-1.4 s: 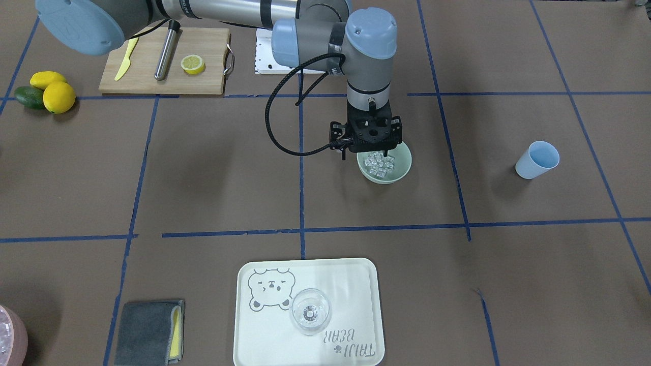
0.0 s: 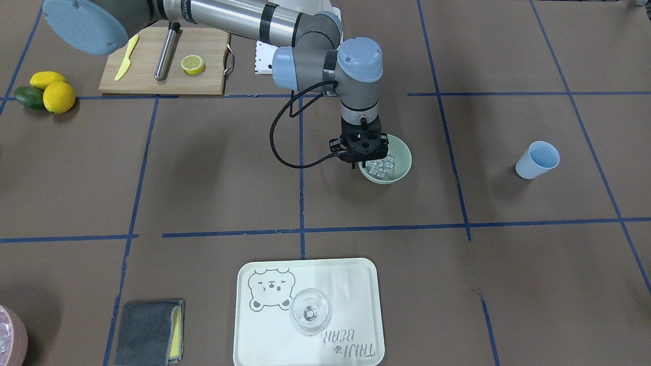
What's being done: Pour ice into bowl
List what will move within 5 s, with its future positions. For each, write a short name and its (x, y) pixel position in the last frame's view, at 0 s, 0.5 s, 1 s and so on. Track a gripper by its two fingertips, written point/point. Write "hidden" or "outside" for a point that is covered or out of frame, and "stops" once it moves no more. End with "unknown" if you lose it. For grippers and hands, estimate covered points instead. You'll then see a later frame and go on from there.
green bowl with ice: (384, 162) (390, 161) (358, 169) (274, 172) (158, 163) (66, 156) (74, 159) (81, 163) (86, 165) stops
robot's right gripper: (365, 166)/(352, 168) (365, 163)/(364, 163) (347, 176)/(346, 176) (242, 177)/(240, 177) (122, 174)/(120, 175) (27, 163)/(25, 164) (17, 164)/(15, 165) (48, 175)/(46, 175) (63, 174)/(62, 175) (65, 176)/(45, 181) outside

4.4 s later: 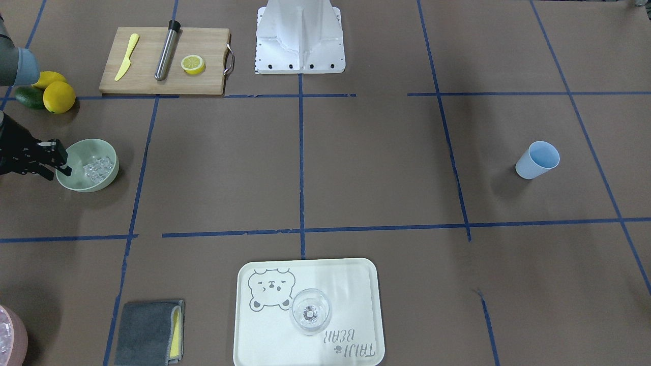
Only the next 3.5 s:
robot's right gripper: (69, 175)/(53, 179) (15, 179)/outside outside outside stops

